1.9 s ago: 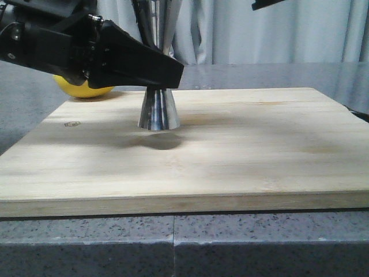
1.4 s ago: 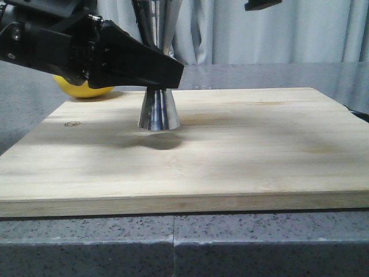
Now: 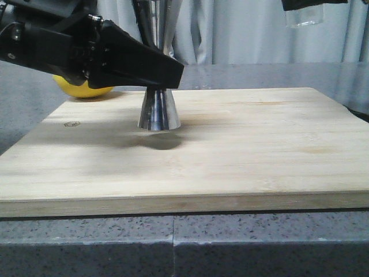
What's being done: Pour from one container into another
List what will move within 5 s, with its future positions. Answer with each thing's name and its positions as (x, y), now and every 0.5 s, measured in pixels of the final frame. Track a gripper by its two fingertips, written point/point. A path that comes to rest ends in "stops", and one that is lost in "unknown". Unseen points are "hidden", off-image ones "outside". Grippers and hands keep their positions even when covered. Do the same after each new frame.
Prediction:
small clear glass beaker: (304, 7) (280, 38) (273, 58) (267, 73) (263, 77) (263, 78) (264, 78) (264, 78) stops
robot's right gripper: (293, 0)/outside (273, 37)/(286, 33) (263, 59)/(275, 53) (259, 74)/(270, 69) (255, 76)/(266, 71) (256, 78)/(267, 73) (256, 82)/(268, 78) (257, 82)/(269, 78) (259, 96)/(271, 91) (257, 96)/(274, 90) (265, 95)/(287, 88)

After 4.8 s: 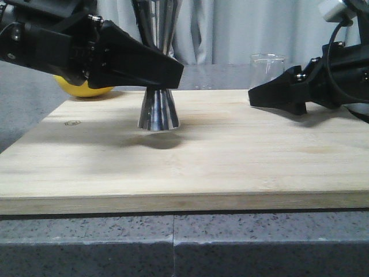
steel double-cone jigger: (158, 62) (158, 62) (158, 62) (154, 56) (150, 51) (138, 53) (126, 56) (119, 57) (120, 58) (122, 58) (124, 59)
robot's left gripper: (180, 76)/(179, 77) (180, 76)/(179, 77) (180, 76)/(179, 77) (180, 76)/(179, 77) (171, 60)/(171, 61) (140, 53)/(140, 54) (139, 67)/(139, 68) (139, 70)/(139, 71) (139, 70)/(139, 72) (143, 71)/(143, 72) (144, 71)/(144, 72)
robot's right gripper: (260, 95)/(280, 89) (267, 94)/(288, 87) (276, 75)/(297, 68) outside outside stops

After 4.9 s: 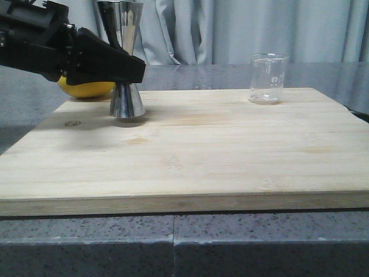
steel double-cone jigger: (124, 59) (124, 59) (124, 61) (123, 64) (123, 66) (124, 69) stops
robot's left gripper: (144, 71)/(144, 72) (144, 71)/(144, 72) (143, 74)/(143, 76) (143, 76)/(143, 77) (144, 81)/(144, 82) stops

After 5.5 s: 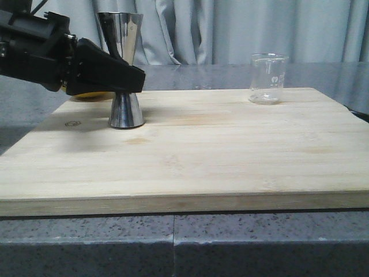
robot's left gripper: (144, 81)/(144, 82) (144, 81)/(144, 82) (144, 81)/(144, 82) (144, 81)/(144, 82) (144, 81)/(144, 83) (144, 81)/(144, 82) (144, 81)/(144, 82) (143, 84)/(144, 83) (142, 78)/(142, 78) (128, 77)/(127, 77) (127, 82)/(125, 81)

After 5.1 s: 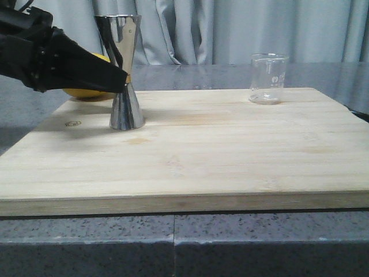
robot's left gripper: (125, 84)/(124, 83) (96, 65)/(94, 63) (38, 10)/(37, 3) outside outside stops

